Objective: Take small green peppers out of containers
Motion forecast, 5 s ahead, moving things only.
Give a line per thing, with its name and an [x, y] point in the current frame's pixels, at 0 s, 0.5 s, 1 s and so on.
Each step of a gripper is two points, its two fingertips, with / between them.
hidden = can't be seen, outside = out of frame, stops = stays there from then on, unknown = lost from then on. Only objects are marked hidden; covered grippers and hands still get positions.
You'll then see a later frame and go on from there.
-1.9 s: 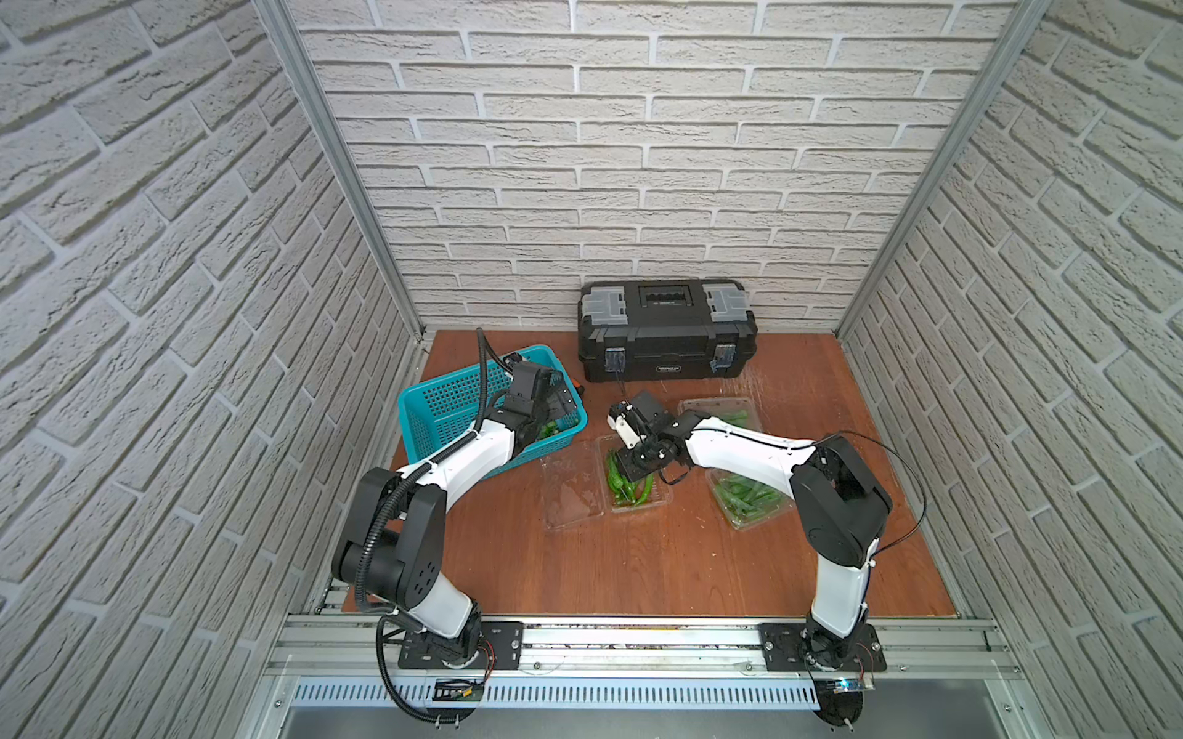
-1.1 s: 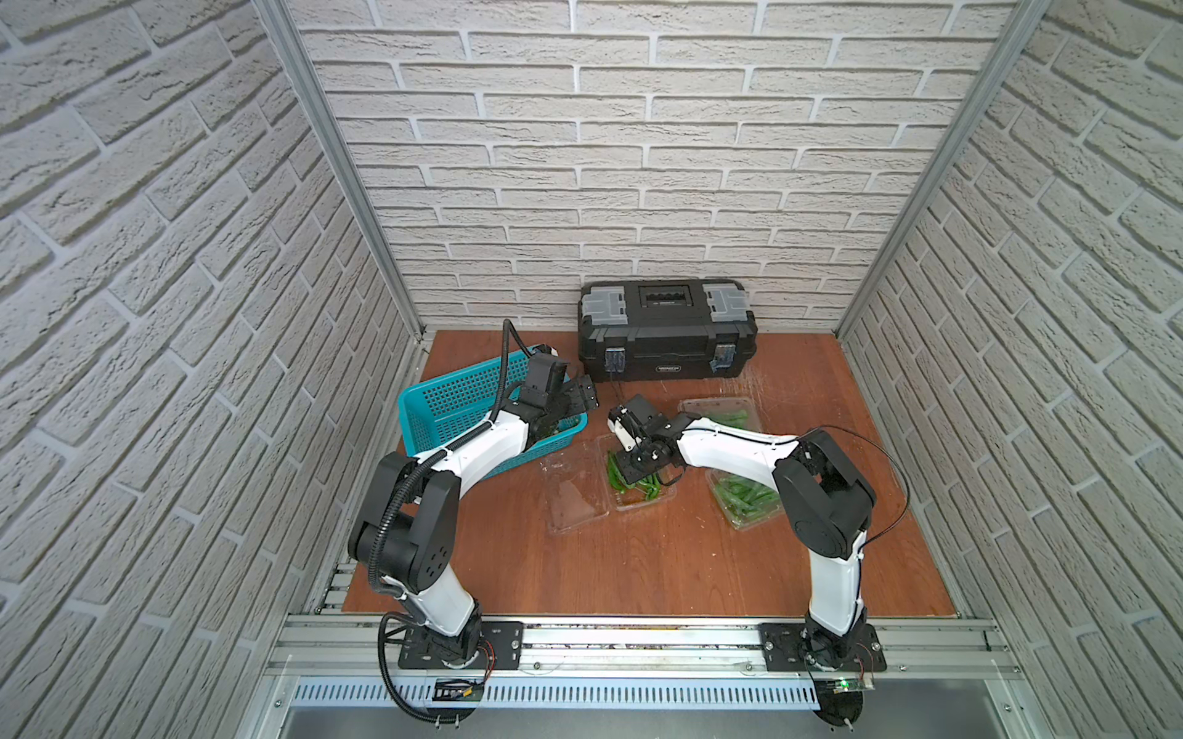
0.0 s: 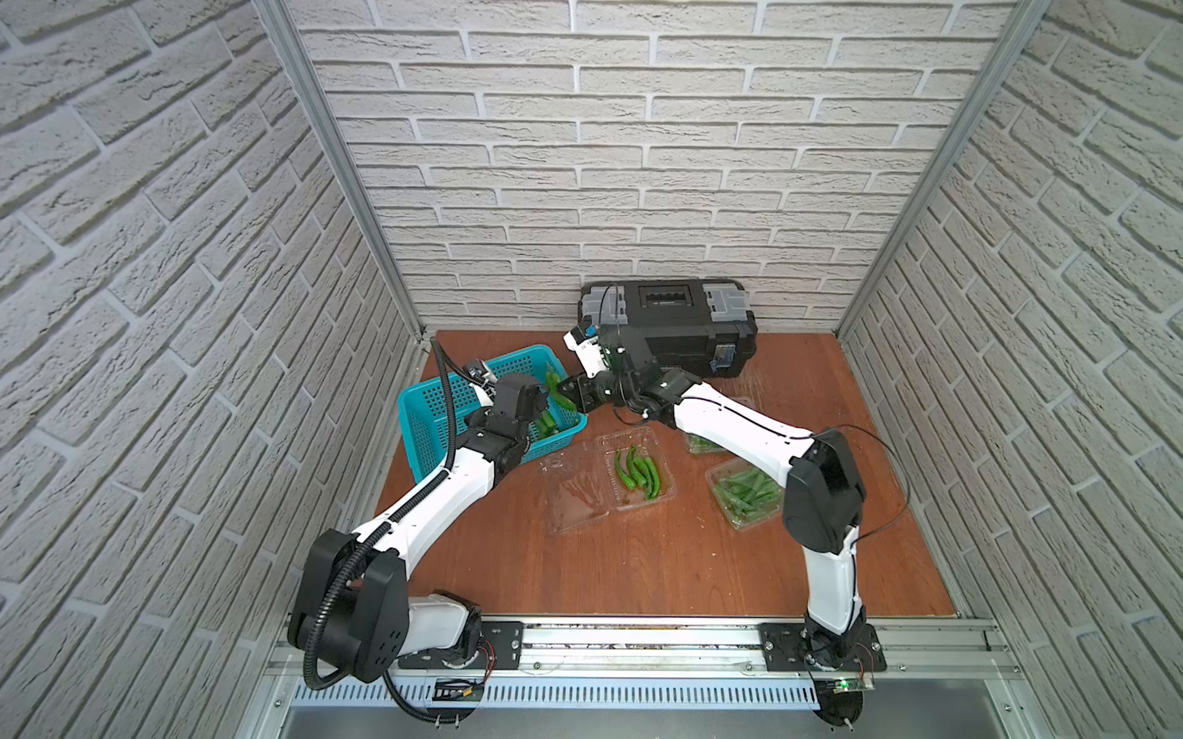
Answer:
small green pepper: [627, 475] [627, 475] [627, 475] hidden hidden [617, 401] [571, 412] hidden hidden hidden hidden
robot's left gripper: [486, 414]/[523, 386] [534, 401]/[577, 392] [571, 403]/[614, 405] [519, 412]/[561, 397] [515, 412]/[556, 396] [513, 414]/[553, 395] [491, 421]/[531, 398] [507, 406]/[548, 387] [529, 401]/[571, 389] stops
robot's right gripper: [558, 387]/[562, 385] [586, 406]/[593, 404] [628, 448]/[635, 446] [619, 475]/[626, 472] [619, 479]/[622, 477] [625, 432]/[627, 431] [541, 381]/[548, 377] [594, 409]/[601, 406] [639, 459]/[647, 456] [642, 468]/[650, 465] [636, 471]/[643, 468]

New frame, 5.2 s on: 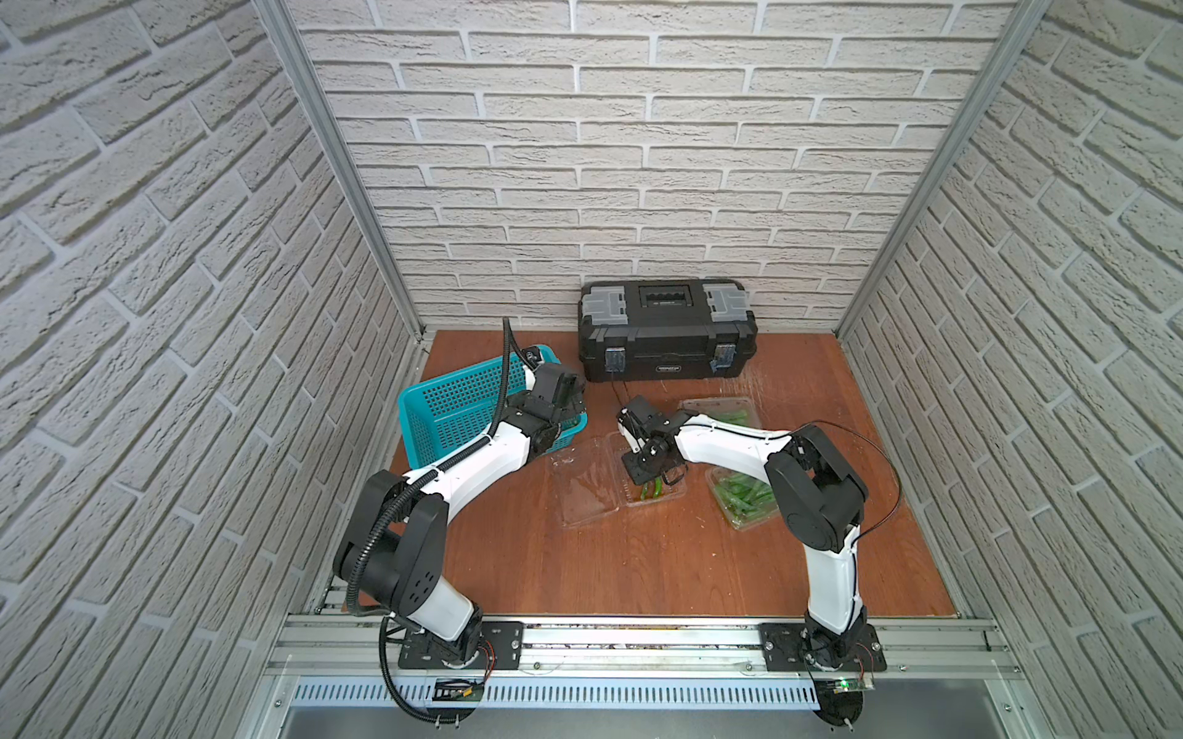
small green pepper: [647, 486] hidden [553, 416] stops
small green pepper: [660, 479] [657, 477] [656, 477] [656, 477] [658, 480] [638, 467] [602, 441] [566, 415] [555, 416] stops
robot's left gripper: [525, 402]/[566, 387] [517, 404]/[558, 387] [478, 429]/[514, 401] [477, 431]/[513, 403] [482, 432]/[518, 405] [482, 432]/[518, 405] [483, 429]/[519, 402] [481, 427]/[517, 399] [465, 423]/[502, 395] [409, 431]/[452, 407] [466, 400]/[510, 388]
robot's right gripper: [638, 471]/[642, 469] [641, 447]/[644, 446] [549, 387]/[557, 385] [608, 418]/[616, 415] [649, 458]/[658, 454] [655, 470]/[661, 468] [644, 448]/[647, 447] [563, 373]/[571, 370] [613, 391]/[624, 388] [795, 391]/[813, 395] [754, 407]/[768, 408]

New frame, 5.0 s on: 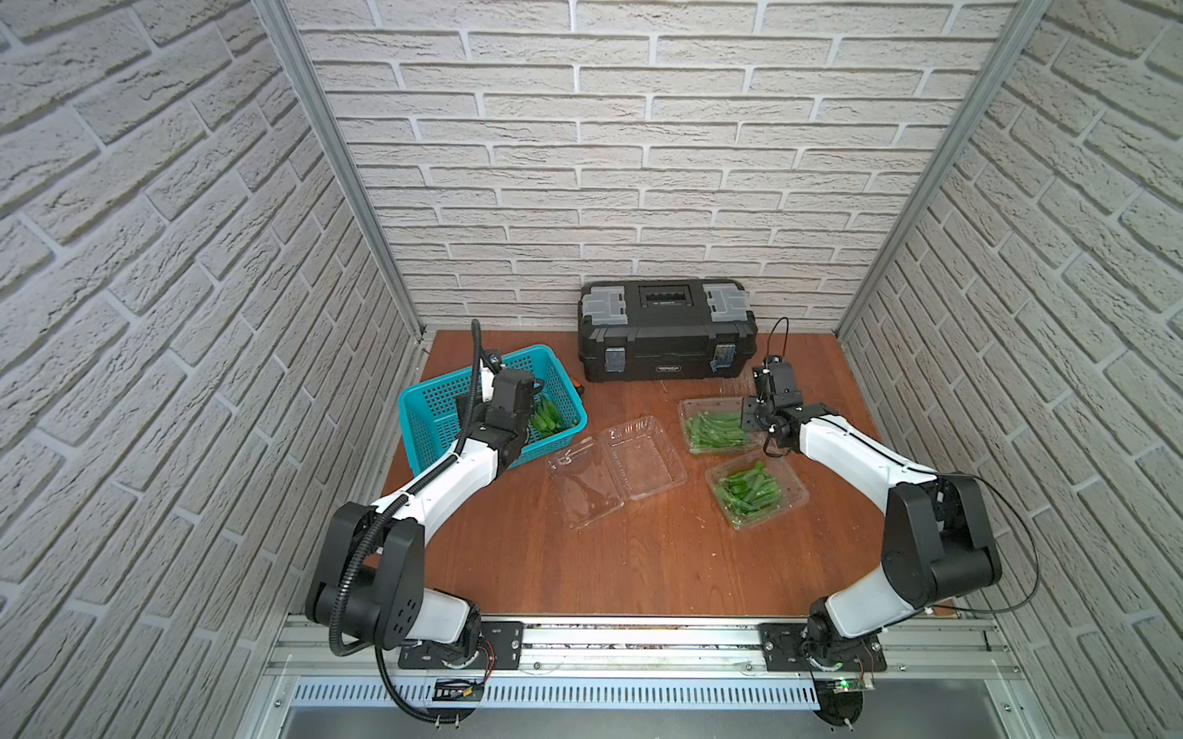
clear clamshell container: [617, 469] [607, 479] [597, 488] stops
clear clamshell container: [719, 425] [696, 420] [674, 415] [671, 414] stops
small green pepper: [708, 429] [691, 423] [674, 417] [674, 414] [676, 414] [677, 412] [678, 411] hidden hidden hidden hidden
small green pepper: [719, 429] [700, 424] [680, 419] [679, 416] stops
small green pepper: [706, 440] [690, 433] [674, 426] [672, 423] [674, 422] [675, 420] [676, 418] hidden hidden hidden hidden
robot's left gripper: [466, 400]/[510, 388] [538, 385]/[582, 386] [623, 383]/[657, 406] [634, 397]/[660, 430] [636, 399]/[659, 433] [637, 389]/[660, 423] [640, 393]/[663, 428] [642, 387]/[664, 424] [641, 389]/[662, 425] [642, 383]/[662, 418] [643, 379]/[661, 410]
robot's right gripper: [754, 407]/[768, 408] [746, 417]/[756, 419] [686, 413]/[695, 413] [698, 417]/[708, 418] [697, 419]/[707, 420] [690, 437]/[699, 438] [684, 430]/[692, 433] [706, 418]/[714, 422] [695, 420]/[702, 423] [690, 427]/[697, 430] [687, 427]/[694, 430]

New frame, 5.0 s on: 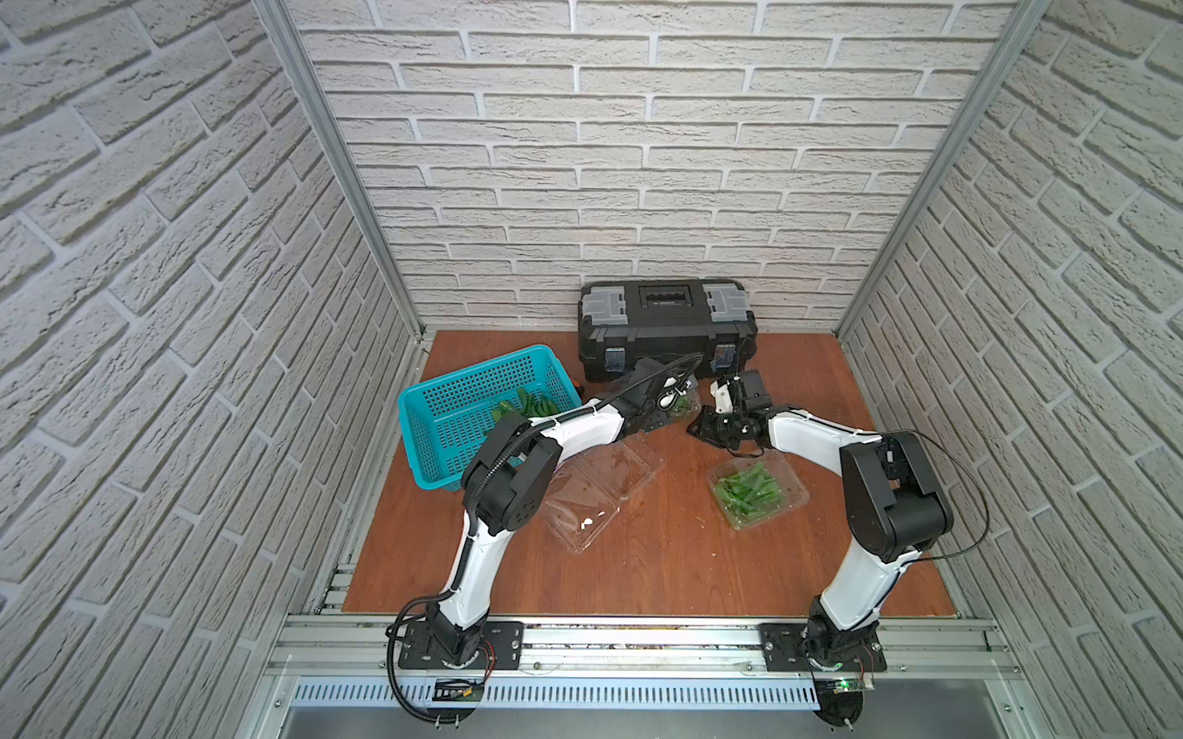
small green pepper: [549, 410] [549, 410] [549, 410] [549, 410] hidden [555, 418] [555, 418] [555, 418] [556, 418] [565, 417] [574, 414]
robot's left gripper: [643, 378]/[661, 408] [659, 389]/[660, 391] [666, 403]/[666, 403] [666, 407]/[666, 407] [672, 396]/[679, 403] [618, 345]/[655, 356] [523, 366]/[564, 354] [520, 396]/[559, 382] [556, 389]/[595, 382] [579, 396]/[616, 392] [593, 391]/[629, 388]
robot's right gripper: [687, 427]/[694, 430] [686, 425]/[692, 428] [678, 415]/[692, 423] [677, 414]/[691, 424] [696, 427]/[713, 437] [706, 399]/[725, 403] [637, 417]/[651, 417] [638, 422]/[652, 421] [651, 423]/[664, 421] [653, 434]/[662, 433] [660, 425]/[663, 424]

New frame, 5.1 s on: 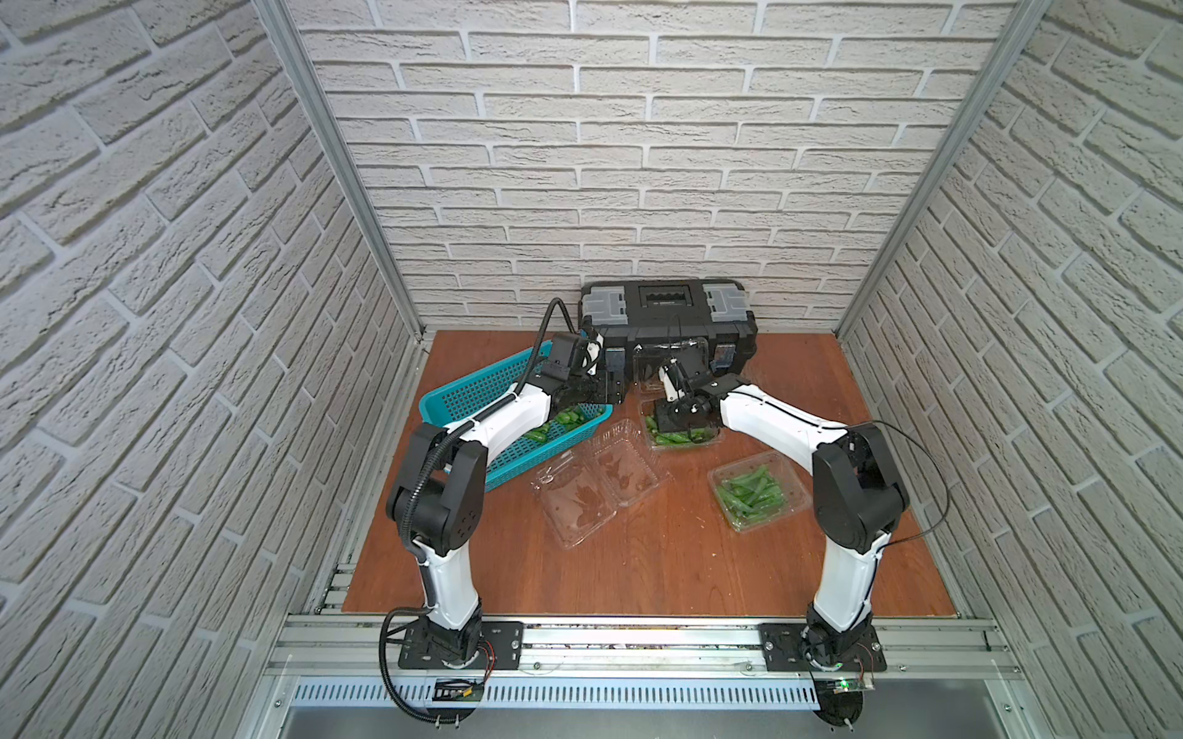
small green pepper: [665, 418] [603, 379] [567, 414] stops
small green pepper: hidden [680, 423] [680, 423] [678, 427] hidden hidden hidden [665, 405] [609, 405] [570, 411] [569, 416]
robot's left gripper: [591, 388]/[627, 385] [507, 371]/[549, 354] [521, 392]/[562, 377] [540, 387]/[580, 375] [533, 390]/[573, 377] [535, 392]/[575, 379] [546, 390]/[585, 377] [548, 393]/[586, 379] [516, 395]/[555, 375] [510, 396]/[549, 375] [539, 393]/[577, 378]
robot's right gripper: [661, 419]/[664, 419] [599, 387]/[603, 386] [624, 395]/[635, 394] [673, 424]/[684, 423] [671, 433]/[683, 431] [666, 435]/[677, 433] [669, 434]/[671, 433] [671, 411]/[673, 410] [601, 374]/[603, 373] [598, 380]/[606, 380] [668, 415]/[675, 414]

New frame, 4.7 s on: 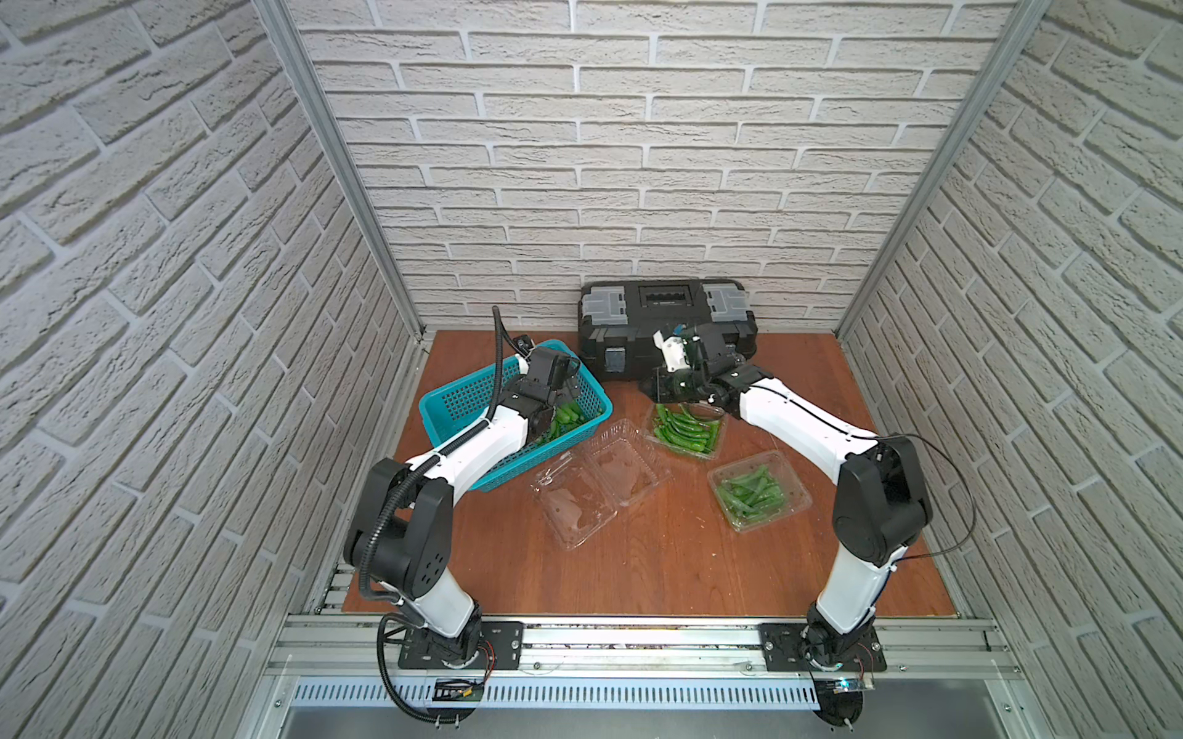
small green pepper: [678, 427] [678, 427] [678, 430] [678, 429] [677, 426] [677, 423] [613, 381] [578, 402] [572, 413] stops
robot's left gripper: [524, 393]/[564, 376] [540, 394]/[579, 378] [541, 394]/[580, 379] [545, 393]/[583, 378] [546, 392]/[584, 377] [536, 396]/[573, 378] [499, 403]/[534, 377] [492, 403]/[529, 378] [531, 397]/[569, 380] stops
robot's right gripper: [638, 384]/[646, 384] [670, 426]/[677, 424] [669, 428]/[679, 425] [667, 435]/[676, 432] [672, 436]/[675, 435] [668, 403]/[671, 402] [608, 356]/[610, 356] [565, 373]/[572, 375] [658, 377]/[667, 377] [670, 433]/[678, 431] [661, 440]/[670, 438]

